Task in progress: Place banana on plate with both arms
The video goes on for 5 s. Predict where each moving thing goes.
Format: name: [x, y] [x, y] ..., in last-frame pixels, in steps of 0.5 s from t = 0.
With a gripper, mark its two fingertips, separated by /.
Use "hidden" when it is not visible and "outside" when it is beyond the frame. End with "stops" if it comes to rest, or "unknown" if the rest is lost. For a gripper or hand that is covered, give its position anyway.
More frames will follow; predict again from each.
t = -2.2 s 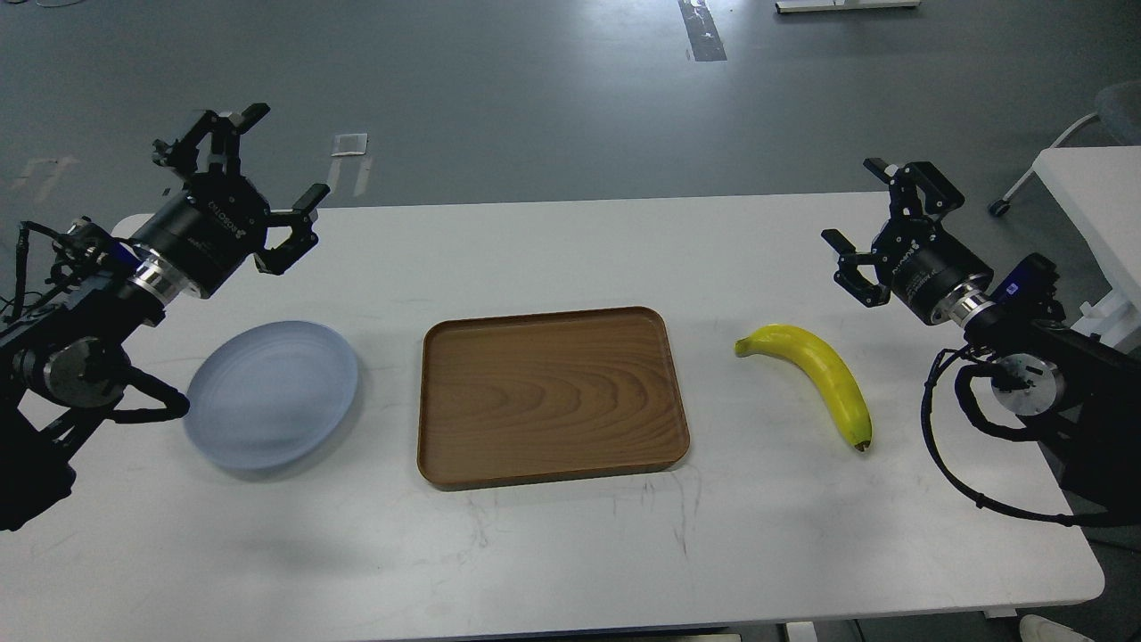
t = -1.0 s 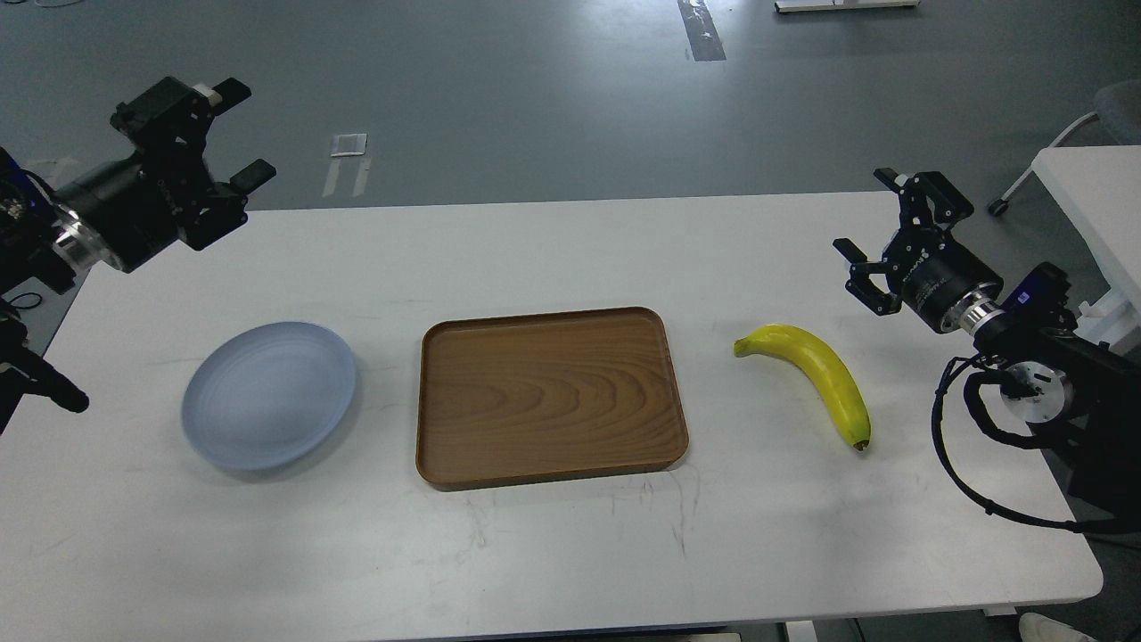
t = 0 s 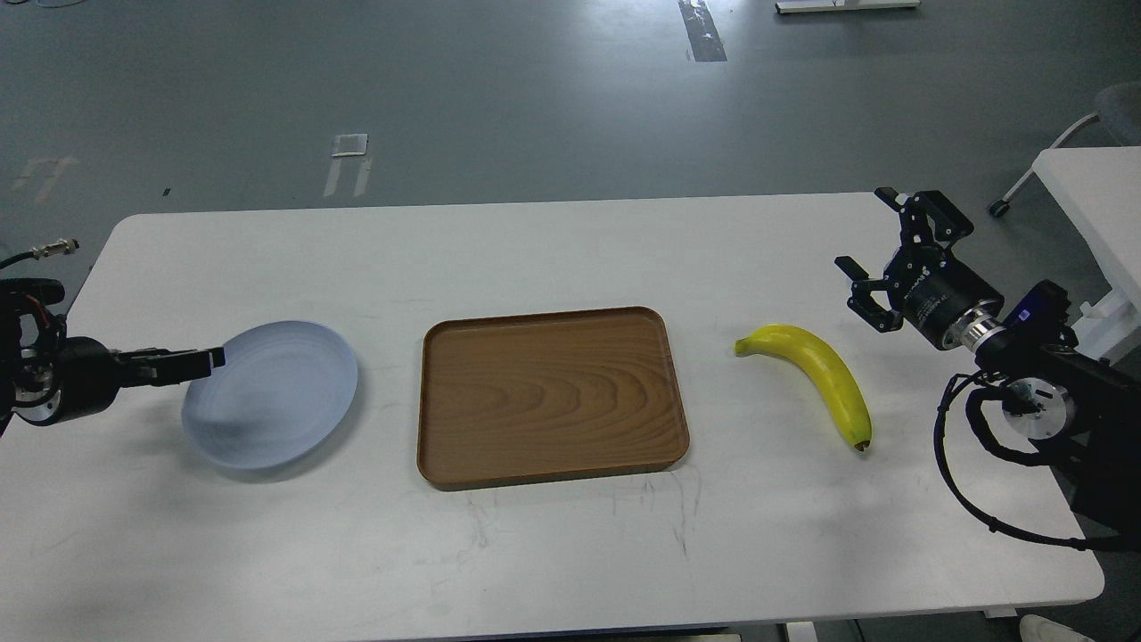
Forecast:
light blue plate: [271, 396] [271, 396] [271, 395] [270, 391] [399, 313] [504, 291] [552, 365] [551, 380] stops
robot's left gripper: [217, 350]/[156, 352] [208, 378]/[159, 384] [196, 390]/[189, 391] [190, 378]/[190, 378] [287, 225]/[287, 225] [478, 281]/[478, 281] [497, 324]/[497, 324] [488, 340]/[488, 340] [531, 301]/[477, 303] [364, 18]/[400, 103] [300, 132]/[351, 200]
robot's right gripper: [886, 192]/[845, 255] [887, 195]/[846, 258] [886, 195]/[845, 258] [890, 194]/[849, 258] [903, 189]/[861, 253] [925, 184]/[883, 248] [939, 182]/[896, 247] [942, 182]/[899, 247] [956, 177]/[912, 243] [961, 166]/[918, 235] [913, 193]/[901, 259]

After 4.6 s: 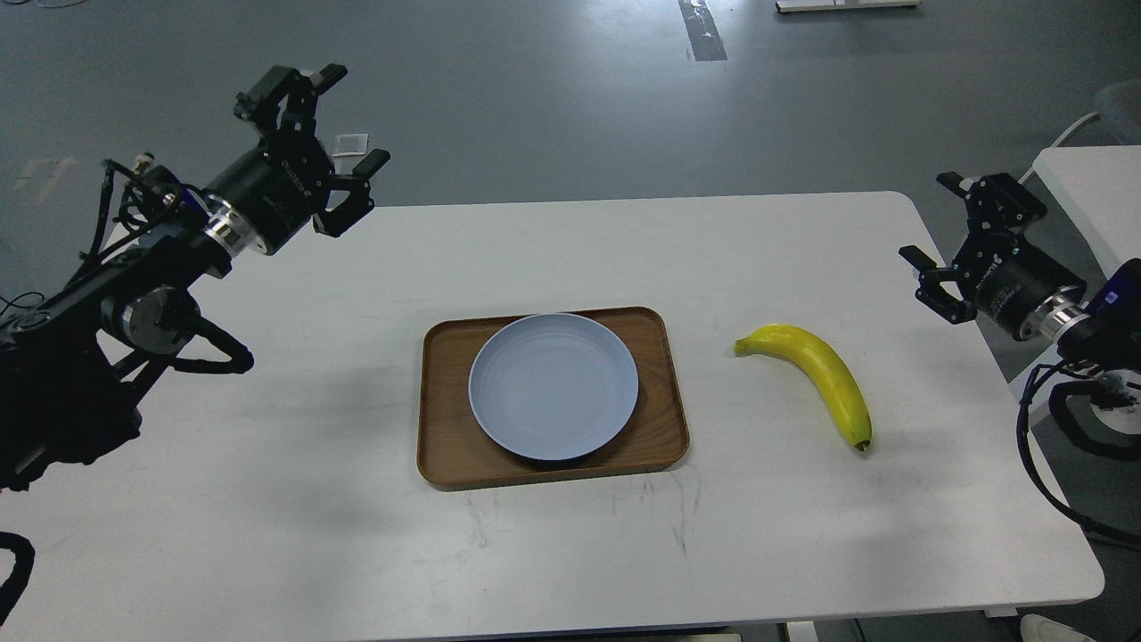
yellow banana: [816, 374] [816, 374] [816, 374] [816, 374] [816, 374] [808, 336] [704, 304] [610, 328] [577, 352] [577, 351] [568, 363]
robot's left gripper: [319, 69]/[367, 145] [297, 129]/[349, 196] [300, 128]/[351, 196] [305, 126]/[355, 195] [301, 125]/[352, 193] [300, 124]/[351, 193] [296, 119]/[347, 188] [289, 117]/[341, 186] stops
robot's right gripper: [950, 177]/[910, 245] [893, 191]/[902, 249] [798, 336]/[853, 329] [797, 370]/[852, 358] [811, 390]/[831, 384] [826, 378]/[830, 377] [712, 292]/[717, 289] [583, 358]/[588, 355] [591, 362]/[603, 358] [577, 365]/[606, 359] [569, 365]/[617, 357]

